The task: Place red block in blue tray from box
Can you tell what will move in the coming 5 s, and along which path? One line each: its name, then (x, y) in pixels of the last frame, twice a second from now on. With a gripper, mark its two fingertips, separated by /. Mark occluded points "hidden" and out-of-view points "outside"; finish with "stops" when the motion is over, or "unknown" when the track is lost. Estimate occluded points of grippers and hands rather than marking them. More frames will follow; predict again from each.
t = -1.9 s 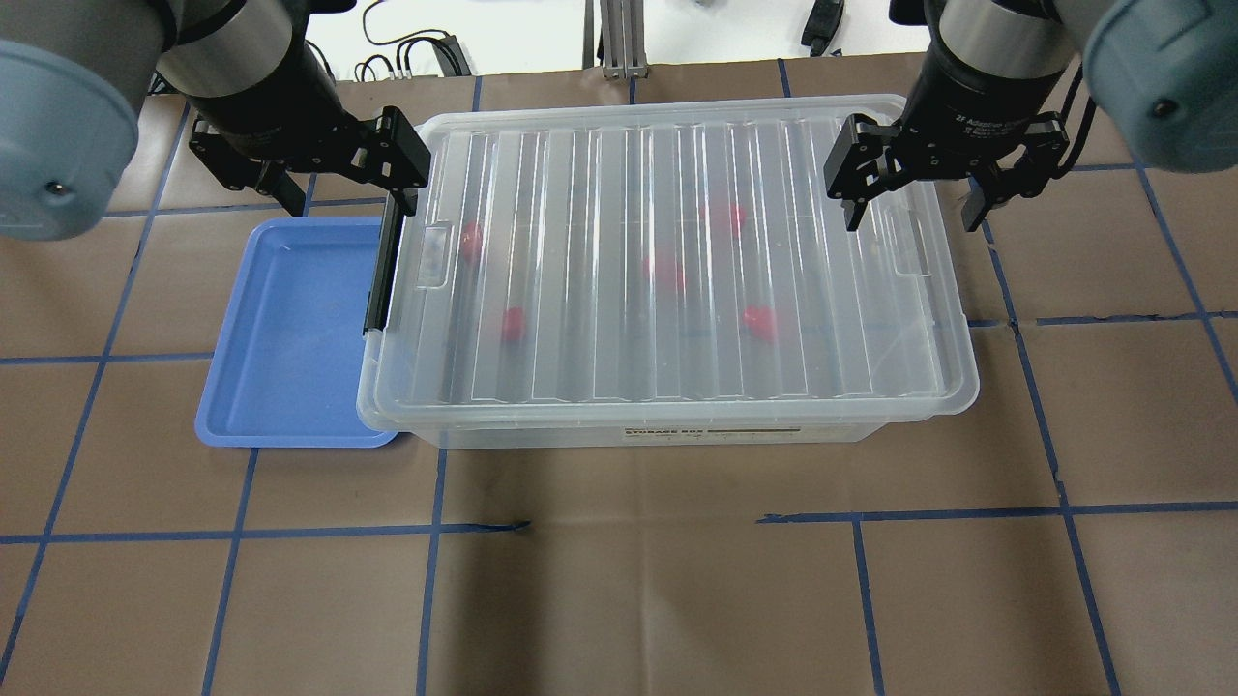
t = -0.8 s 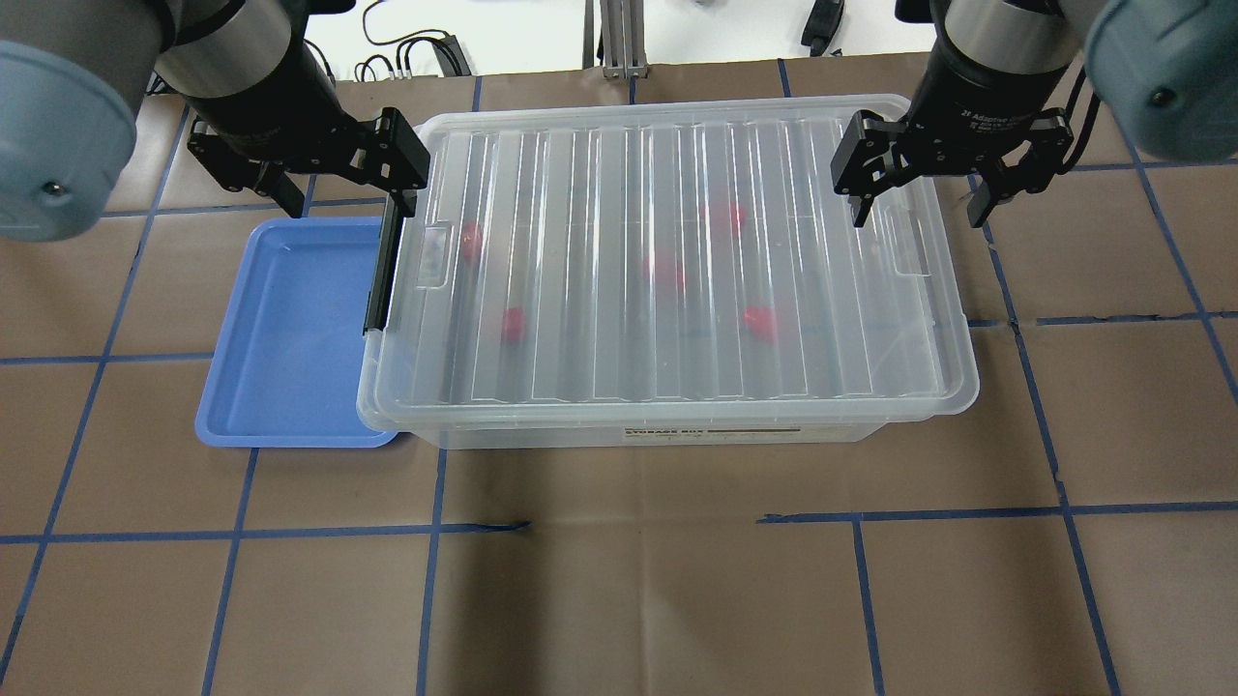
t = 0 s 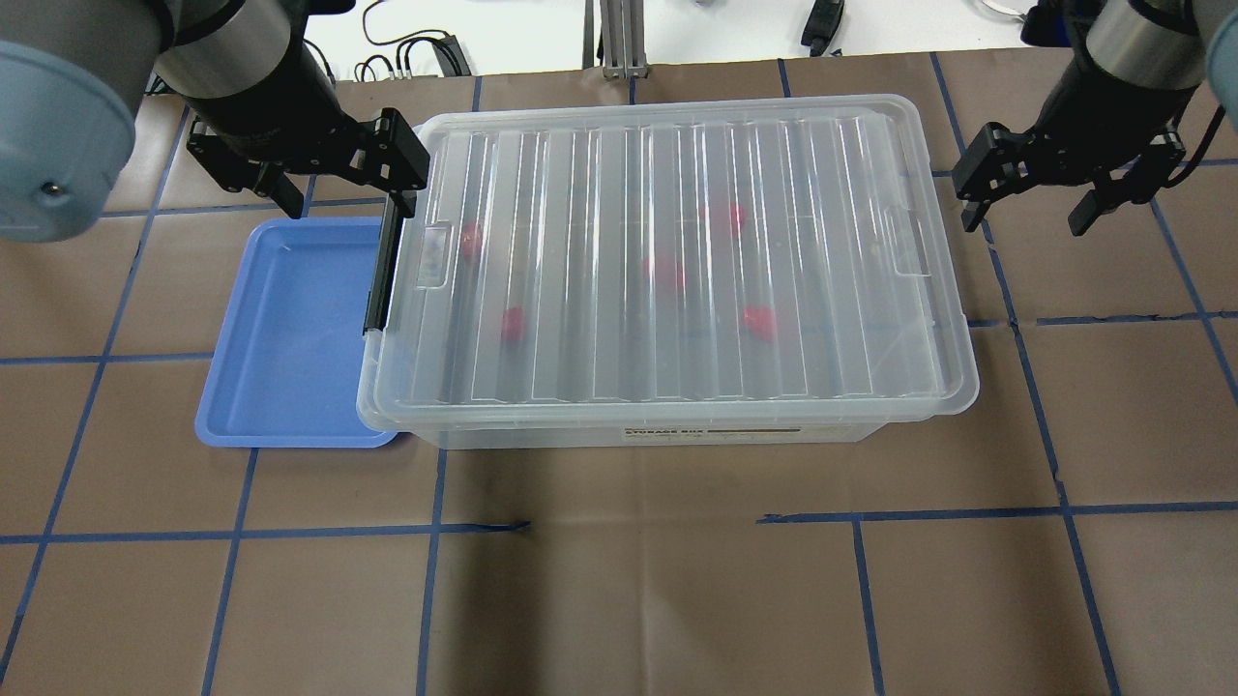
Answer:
clear plastic box lid: (667, 253) (667, 253) (667, 253) (681, 253) (737, 251) (814, 250) (877, 250) (896, 251) stops
robot's left gripper: (305, 209)/(408, 208) (305, 210)/(408, 208) (305, 211)/(408, 209) (305, 211)/(408, 209) (305, 211)/(408, 210) (306, 212)/(409, 211) (325, 213)/(415, 236) (375, 224)/(423, 286) (413, 230)/(416, 304) (466, 238)/(460, 303) (495, 273)/(491, 331)
robot's right gripper: (969, 226)/(1069, 229) (944, 261)/(1036, 265) (931, 270)/(1016, 272) (936, 269)/(1020, 266) (997, 265)/(1082, 258) (1077, 267)/(1164, 259) (1161, 275)/outside (1186, 254)/outside (1145, 198)/outside (978, 160)/(1092, 176) (864, 179)/(977, 195)

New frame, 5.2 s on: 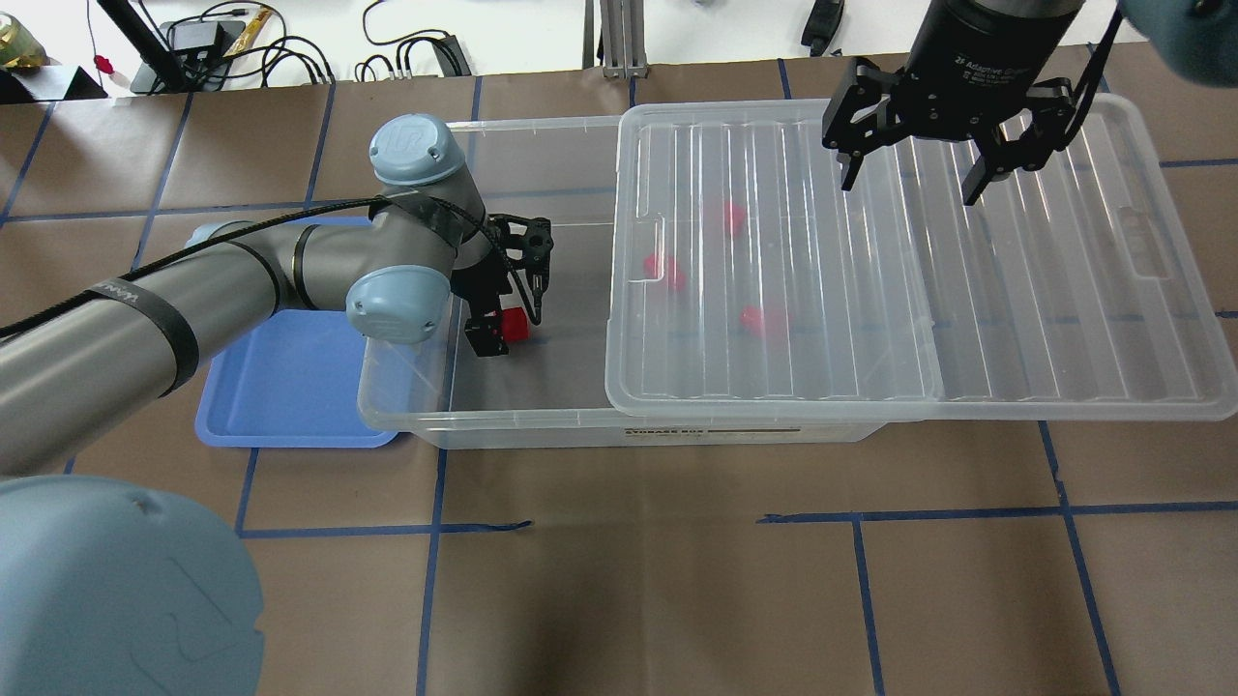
clear plastic box lid: (896, 251) (896, 251) (896, 251) (896, 251) (896, 251) (896, 251) (896, 251) (896, 251) (857, 248) (818, 249) (771, 251)
red block: (505, 325) (504, 312) (475, 272) (364, 256) (272, 282) (288, 309) (305, 336) (317, 356) stops
robot's left gripper: (503, 292)/(500, 347) (510, 307)/(508, 337) (483, 271)/(482, 296) (368, 240)/(367, 268) (269, 286)/(263, 312) (307, 334)/(303, 358) (323, 343)/(319, 369) (311, 311)/(299, 372) (261, 276)/(242, 344) (226, 273)/(207, 347) (276, 259)/(309, 323)
robot's right gripper: (850, 183)/(962, 197) (844, 188)/(954, 200) (844, 189)/(955, 199) (932, 168)/(1041, 167) (1136, 171)/outside outside outside (1206, 261)/outside (1152, 247)/outside (1114, 257)/(1206, 264) (1067, 270)/(1159, 279)

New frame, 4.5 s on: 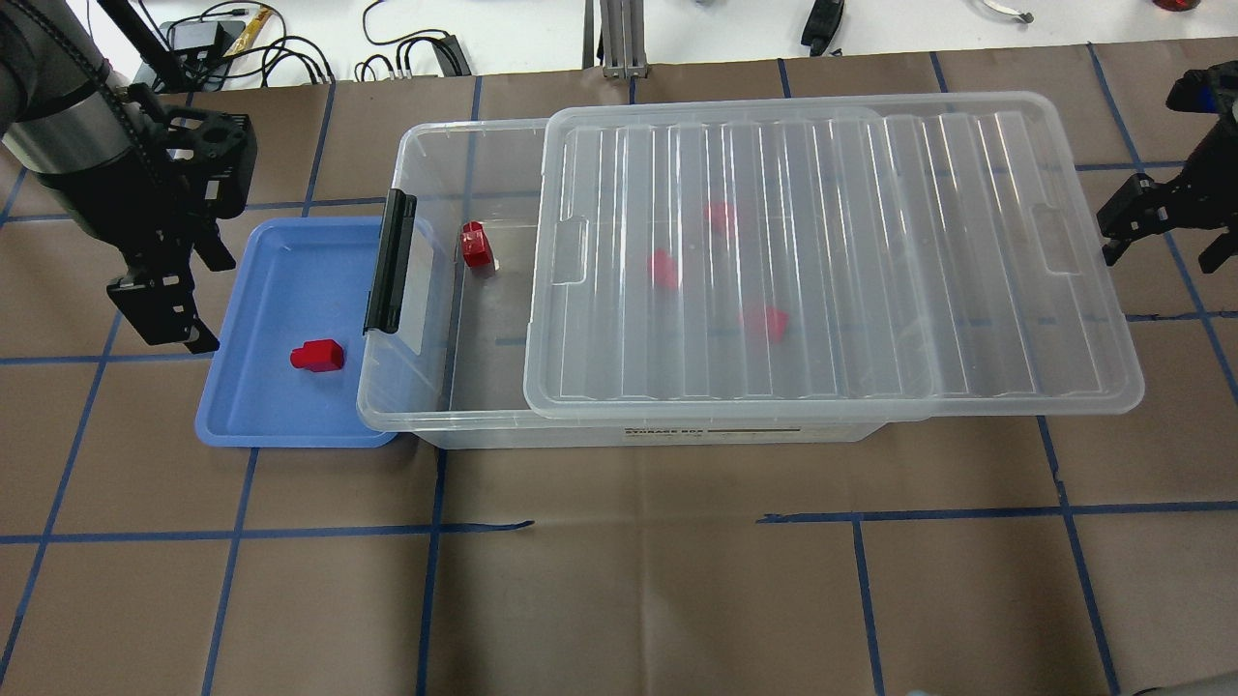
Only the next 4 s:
clear plastic box lid: (814, 249) (766, 251) (723, 251) (684, 251) (668, 251) stops
robot's left gripper: (229, 272)/(215, 347) (279, 256)/(318, 317) (310, 230)/(398, 255) (315, 231)/(413, 236) (314, 238)/(413, 242) stops
robot's right gripper: (1109, 258)/(1201, 265) (1063, 271)/(1155, 280) (1011, 272)/(1101, 281) (970, 271)/(1058, 280) (959, 263)/(1045, 273) (984, 199)/(1081, 207) (890, 194)/(996, 201) (860, 215)/(969, 223) (853, 223)/(964, 230)

